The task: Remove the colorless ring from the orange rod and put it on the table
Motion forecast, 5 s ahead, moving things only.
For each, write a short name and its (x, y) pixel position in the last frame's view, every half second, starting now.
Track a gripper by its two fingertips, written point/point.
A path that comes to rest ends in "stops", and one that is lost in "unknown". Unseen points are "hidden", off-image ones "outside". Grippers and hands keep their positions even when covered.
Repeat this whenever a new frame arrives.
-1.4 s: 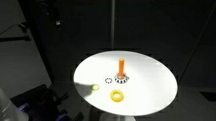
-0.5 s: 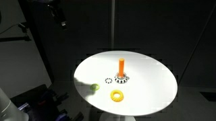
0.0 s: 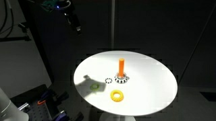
gripper: (79, 35)/(75, 31) (91, 46)/(88, 43) (98, 55)/(94, 52) (104, 59)/(100, 54) (104, 60)/(100, 55) (105, 66)/(102, 61) (109, 69)/(105, 64) (114, 72)/(109, 66) (118, 73)/(113, 68) (119, 74)/(114, 68) (120, 75)/(115, 70)

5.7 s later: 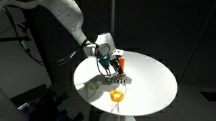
gripper: (122, 77)/(117, 72) (122, 78)/(117, 73) (123, 78)/(118, 72) (123, 77)/(119, 72) (123, 77)/(119, 71) (124, 72)/(120, 68) (123, 73)/(118, 68) (121, 75)/(117, 69) (122, 76)/(118, 69) (122, 77)/(119, 71) (122, 78)/(118, 72)

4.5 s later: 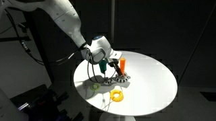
colorless transparent ring: (122, 75) (122, 75) (122, 75) (123, 75) (123, 75) (124, 75) (126, 75) stops
orange rod with striped base: (122, 71) (122, 71) (122, 71) (123, 71) (123, 72) (124, 72) (126, 72) stops
gripper: (122, 77)/(119, 70) (122, 78)/(118, 72) (122, 79)/(118, 72) (122, 79)/(119, 72) (122, 79)/(119, 72) (123, 78)/(120, 73) (124, 75)/(122, 72) (124, 71)/(124, 70) (124, 73)/(122, 70) (124, 74)/(120, 68) (123, 75)/(121, 69)

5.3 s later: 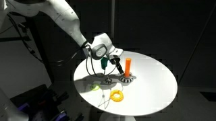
colorless transparent ring: (127, 75) (127, 75) (127, 75) (127, 74) (127, 74) (128, 75) (128, 74) (130, 71) (130, 62) (128, 53) (123, 51)
gripper: (124, 76)/(121, 70) (125, 76)/(123, 70) (126, 77)/(123, 70) (127, 77)/(124, 71) (127, 78)/(125, 71) (128, 78)/(126, 72) (128, 78)/(126, 72) (130, 74)/(127, 68) (130, 65)/(127, 60) (129, 55)/(127, 50) (123, 52)/(120, 47)

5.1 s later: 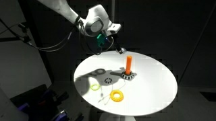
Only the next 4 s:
colorless transparent ring: (122, 51) (117, 59) (115, 67) (116, 69) (116, 75) (116, 78) stops
small black-and-white ring: (108, 81) (108, 81) (108, 81) (108, 81) (105, 81) (103, 82) stops
gripper: (121, 54)/(119, 49) (118, 62)/(115, 57) (116, 69)/(113, 65) (117, 72)/(114, 67) (117, 75)/(114, 69) (113, 76)/(109, 72) (108, 70)/(103, 67) (104, 64)/(98, 60) (103, 57)/(96, 54)

